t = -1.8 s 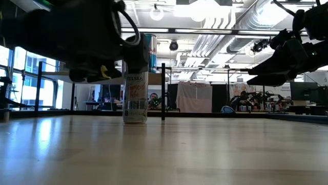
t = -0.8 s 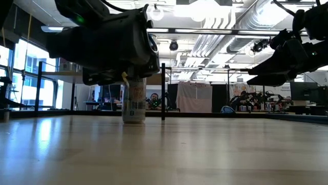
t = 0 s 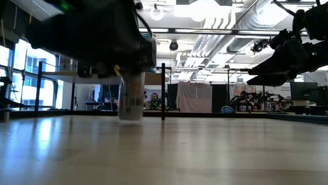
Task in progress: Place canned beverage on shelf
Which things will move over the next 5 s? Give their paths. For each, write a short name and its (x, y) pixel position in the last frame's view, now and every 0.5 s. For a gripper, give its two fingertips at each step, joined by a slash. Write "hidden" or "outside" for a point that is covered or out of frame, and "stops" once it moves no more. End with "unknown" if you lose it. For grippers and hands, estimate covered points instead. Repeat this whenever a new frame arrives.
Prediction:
white Celsius can with orange print: (132, 88) (124, 40) (122, 45) (122, 48) (123, 48) (126, 50) stops
robot's left gripper: (131, 62)/(145, 59) (123, 14)/(136, 10) (117, 20)/(130, 19) (115, 26)/(127, 24) (116, 27)/(127, 26) (121, 33)/(132, 33) (118, 32)/(132, 31) (117, 31)/(132, 31) (115, 27)/(133, 27) (115, 14)/(134, 13) outside

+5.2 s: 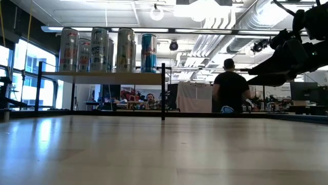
robot's left gripper: outside outside outside outside (122, 4)/outside (113, 30)/(114, 19) (99, 22)/(98, 12) (90, 34)/(90, 26) (86, 45)/(86, 37) (85, 44)/(84, 37) (83, 37)/(81, 33)

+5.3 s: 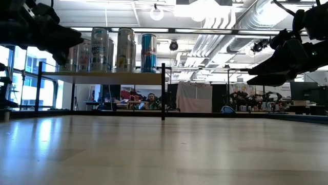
robot's left gripper: (81, 28)/(79, 25) (80, 25)/(80, 25) (79, 20)/(79, 20) (80, 15)/(80, 15) (81, 24)/(81, 24) stops

